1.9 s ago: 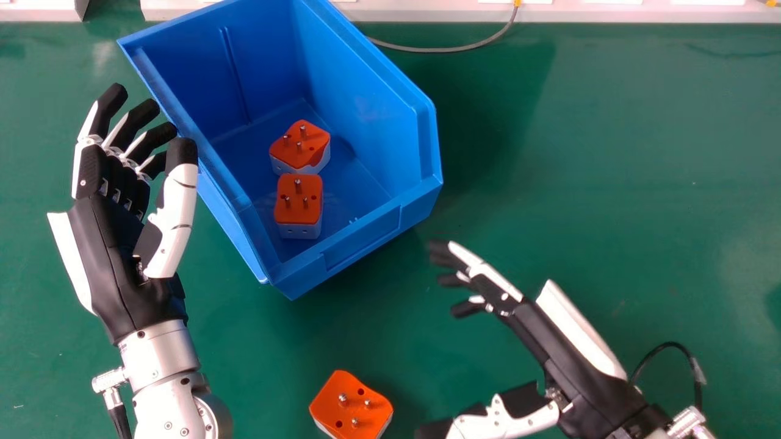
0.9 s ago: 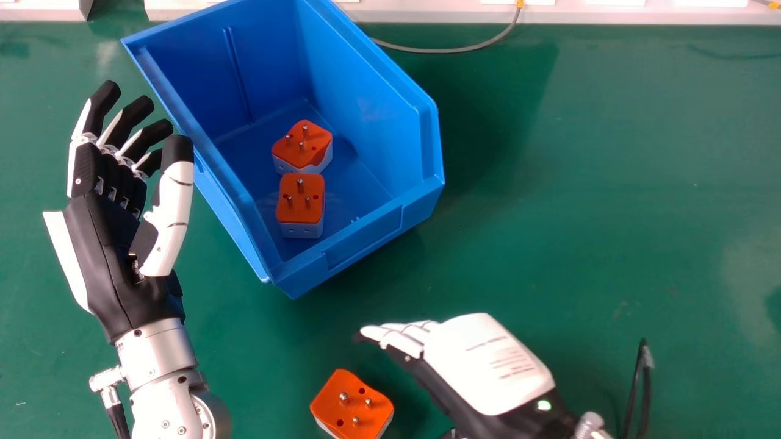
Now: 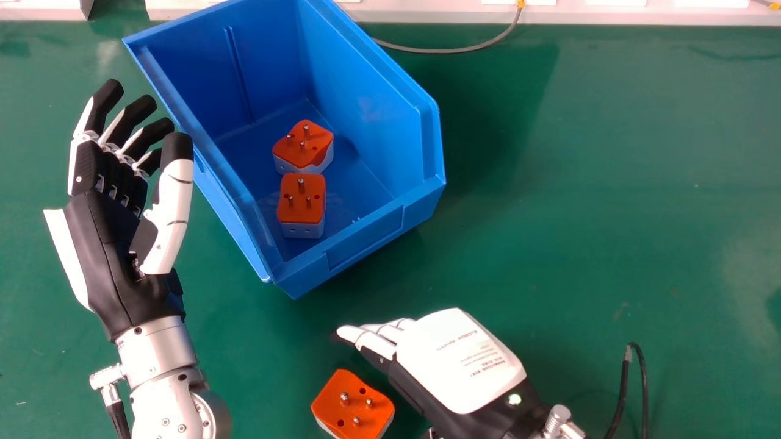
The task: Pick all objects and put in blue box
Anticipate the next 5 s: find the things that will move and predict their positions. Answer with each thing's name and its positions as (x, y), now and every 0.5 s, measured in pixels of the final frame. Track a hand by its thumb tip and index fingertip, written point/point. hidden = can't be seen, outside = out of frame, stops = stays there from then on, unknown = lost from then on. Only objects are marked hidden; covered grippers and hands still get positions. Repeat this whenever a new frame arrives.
orange and white plug adapter: (353, 409) (353, 409) (353, 409) (349, 410) (344, 412) (346, 418) (348, 424) (346, 425) (355, 399) (384, 316) (413, 233)
right robot hand: (386, 438)/(334, 335) (382, 438)/(331, 349) (379, 438)/(330, 358) (363, 438)/(308, 369) (351, 438)/(293, 370) (354, 438)/(311, 380) (361, 438)/(331, 391) (362, 438)/(331, 389) (372, 425)/(345, 363) (389, 353)/(380, 273) (405, 281)/(415, 182)

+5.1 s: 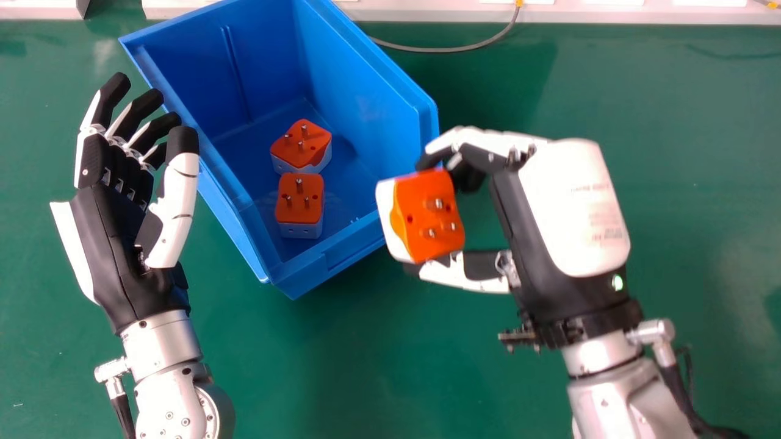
orange and white plug adapter: (419, 216) (361, 149) (323, 145) (315, 151) (314, 156) hidden hidden (365, 178) stops
left robot hand: (183, 132)/(123, 79) (182, 128)/(122, 75) (183, 123)/(122, 69) (184, 122)/(124, 67) (184, 122)/(126, 67) (187, 125)/(126, 68) (191, 127)/(126, 69) (194, 131)/(130, 72) (200, 143)/(139, 84) (199, 148)/(137, 88) (198, 154)/(135, 92)
right robot hand: (409, 267)/(422, 163) (358, 204)/(358, 93) (333, 190)/(307, 100) (332, 188)/(294, 112) (334, 185)/(290, 121) (344, 196)/(274, 93) (353, 206)/(257, 62) (358, 223)/(290, 51) (346, 281)/(358, 70) (396, 279)/(445, 84) (446, 276)/(533, 97)

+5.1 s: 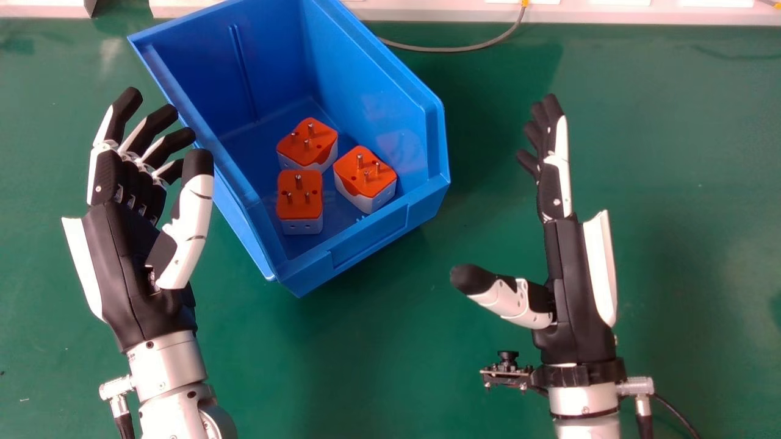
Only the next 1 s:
left robot hand: (198, 155)/(134, 93) (198, 159)/(137, 100) (199, 163)/(140, 107)
right robot hand: (456, 276)/(550, 100) (454, 279)/(542, 104) (451, 283)/(533, 107)

